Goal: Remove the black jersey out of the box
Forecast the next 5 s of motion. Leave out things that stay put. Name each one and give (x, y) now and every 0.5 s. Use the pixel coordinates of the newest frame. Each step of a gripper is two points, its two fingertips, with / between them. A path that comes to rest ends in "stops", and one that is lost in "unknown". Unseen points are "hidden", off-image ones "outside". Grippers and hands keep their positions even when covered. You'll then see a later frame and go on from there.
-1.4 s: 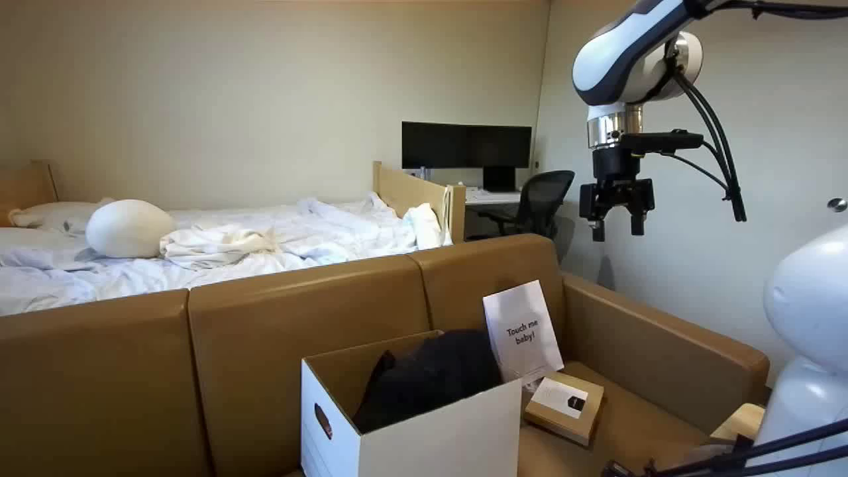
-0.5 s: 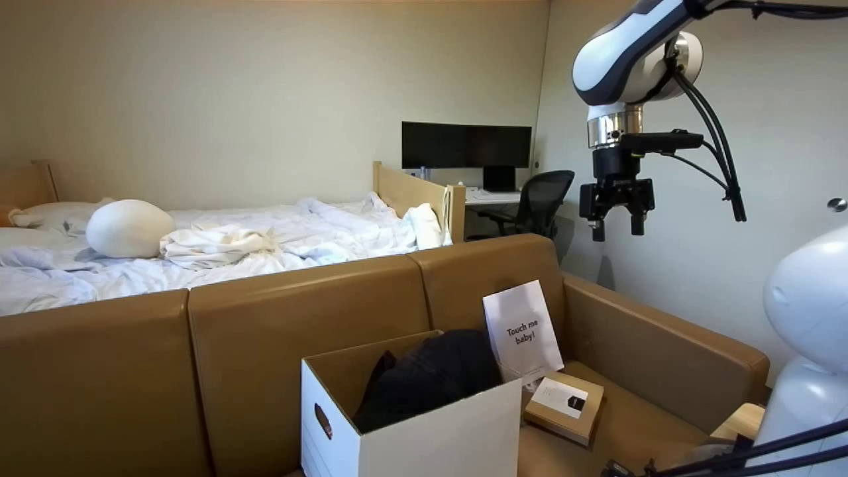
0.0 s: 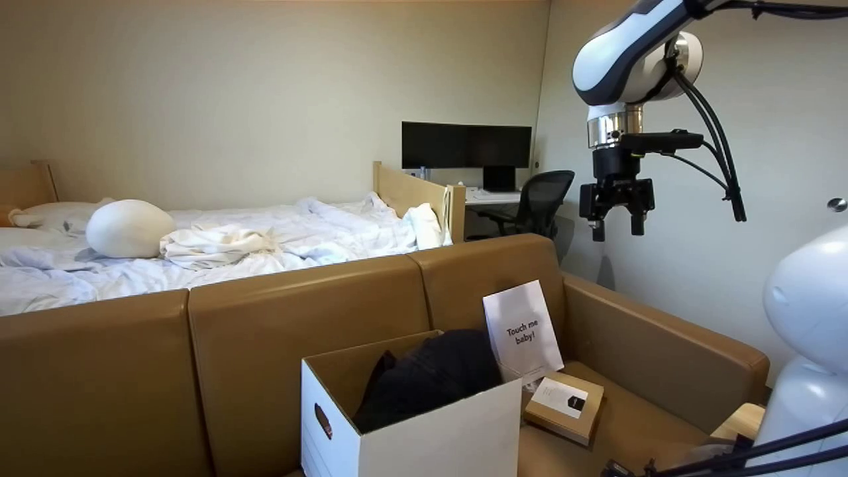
gripper: (637, 236)/(601, 242) (602, 228)/(569, 236) (544, 240)/(516, 251) (536, 244)/(510, 256) (483, 278)/(465, 297) (450, 306)/(440, 328) (444, 312)/(435, 333) (436, 335)/(436, 354) (429, 357)/(440, 373) (433, 371)/(441, 381) (437, 374)/(439, 376)

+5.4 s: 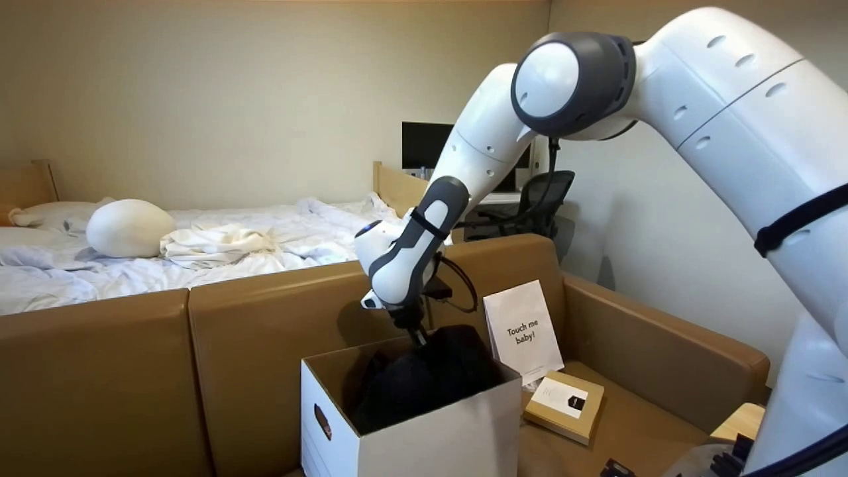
black jersey: (425, 379) (424, 365) (431, 334) (445, 320) (445, 298) (452, 268) (504, 238) (587, 223) (648, 244) (662, 245) (604, 220)
gripper: (431, 361)/(431, 362) (430, 333)/(430, 333) (438, 273)/(438, 273) (457, 230)/(457, 230) (456, 212)/(456, 212) (487, 117)/(487, 117) (581, 55)/(581, 55) (683, 60)/(683, 60) (716, 63)/(716, 63) (699, 62)/(699, 62) (664, 49)/(664, 49)

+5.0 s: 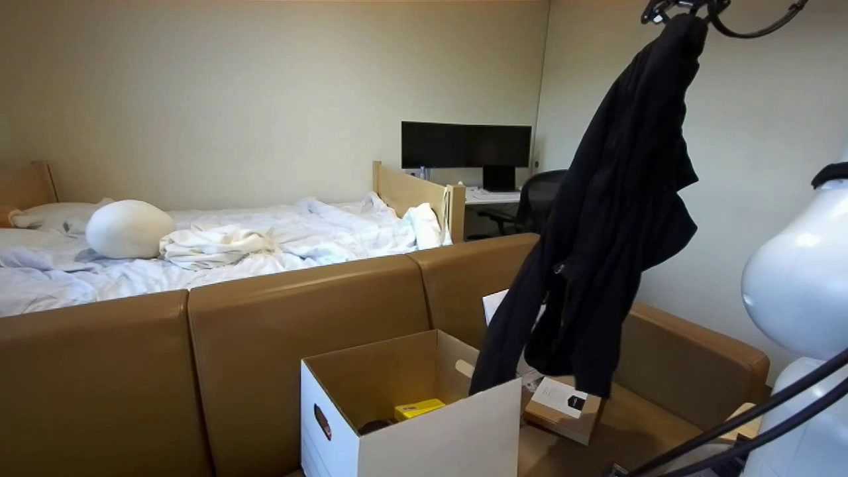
black jersey: (604, 220) (615, 191) (635, 195) (611, 209) (595, 240) (582, 271) (574, 332) (580, 366) stops
gripper: (664, 49)/(664, 49) (661, 31)/(661, 31) (654, 37)/(654, 37) (627, 50)/(627, 50) (621, 98)/(621, 98) (596, 136)/(596, 136) (601, 147)/(591, 146) (623, 138)/(593, 139) (614, 112)/(573, 112) (581, 147)/(539, 141) (577, 157)/(534, 151)

